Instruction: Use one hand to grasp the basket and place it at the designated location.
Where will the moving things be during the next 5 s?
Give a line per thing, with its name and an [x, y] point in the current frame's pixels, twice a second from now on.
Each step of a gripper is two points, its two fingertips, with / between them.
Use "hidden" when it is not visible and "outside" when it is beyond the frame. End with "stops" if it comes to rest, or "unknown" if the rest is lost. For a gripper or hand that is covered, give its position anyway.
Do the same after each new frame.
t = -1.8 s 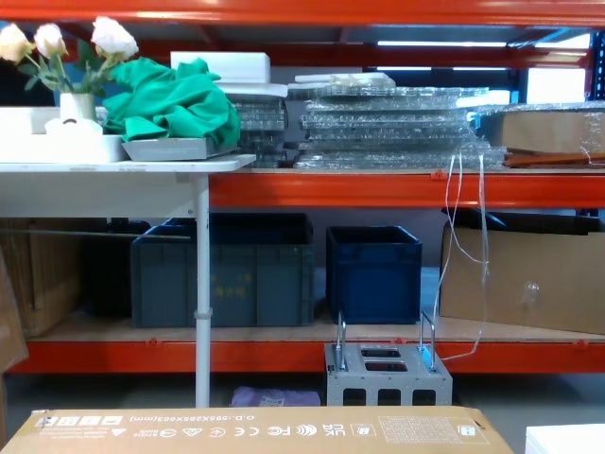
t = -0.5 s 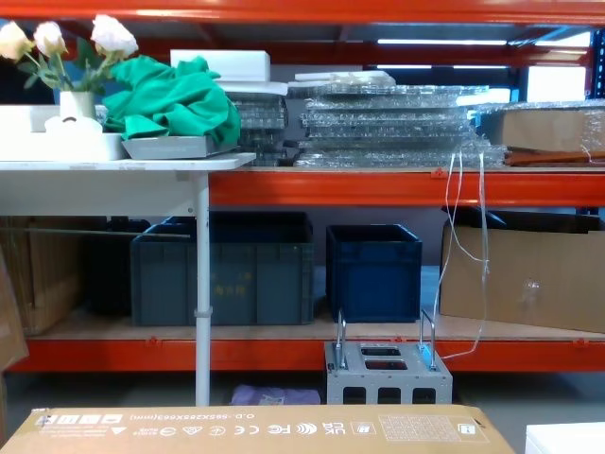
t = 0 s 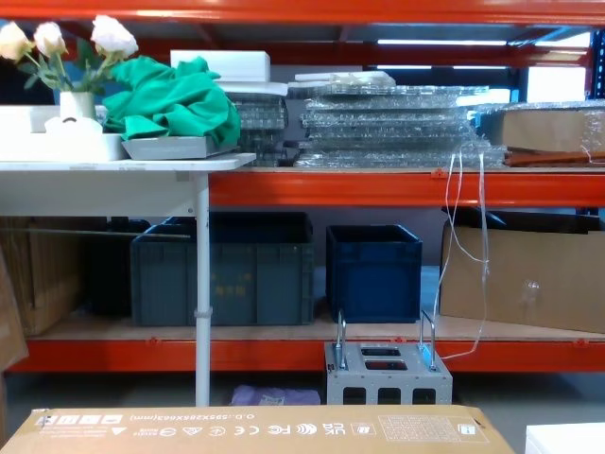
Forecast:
clear plastic basket with brown handle: hidden hidden hidden hidden hidden hidden hidden hidden hidden [557, 226] [506, 246]

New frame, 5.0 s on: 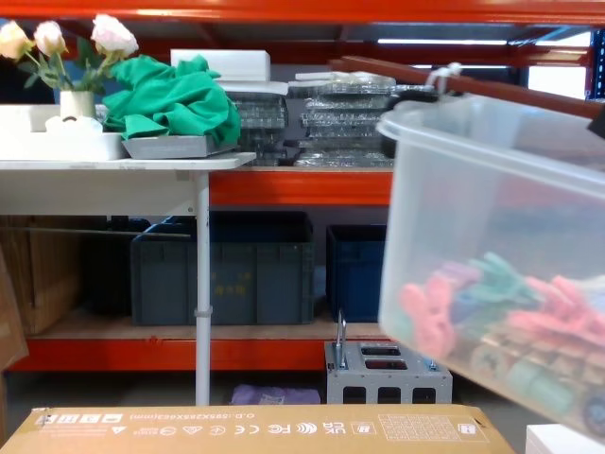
clear plastic basket with brown handle: [506, 246] [452, 288] [416, 322] [402, 368] [388, 414] [399, 427] [402, 432] [406, 435] stops
black robot gripper: [597, 125]/[599, 135] [535, 156]/[535, 170] [492, 238]/[497, 261] [471, 342]/[484, 358] [451, 446]/[471, 452] [442, 452]/[462, 452] [438, 452]/[459, 452] [432, 452]/[466, 452] [429, 418]/[476, 452] [434, 337]/[465, 417] [439, 298]/[467, 383]

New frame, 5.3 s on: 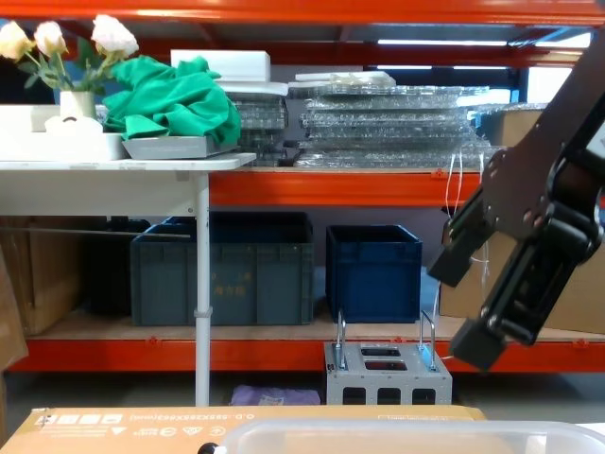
clear plastic basket with brown handle: [408, 439] [408, 439] [408, 439] [408, 439] [408, 439] [410, 438] [400, 427] [425, 372] [461, 306] [496, 241] [546, 218]
black robot gripper: [442, 281]/[470, 364] [422, 364]/[442, 452] [423, 408]/[453, 452] [425, 451]/[463, 452] [423, 452]/[459, 452] [431, 452]/[453, 452] [442, 452]/[462, 452] [481, 364]/[498, 367] [527, 251]/[539, 258] [573, 138]/[579, 149] outside

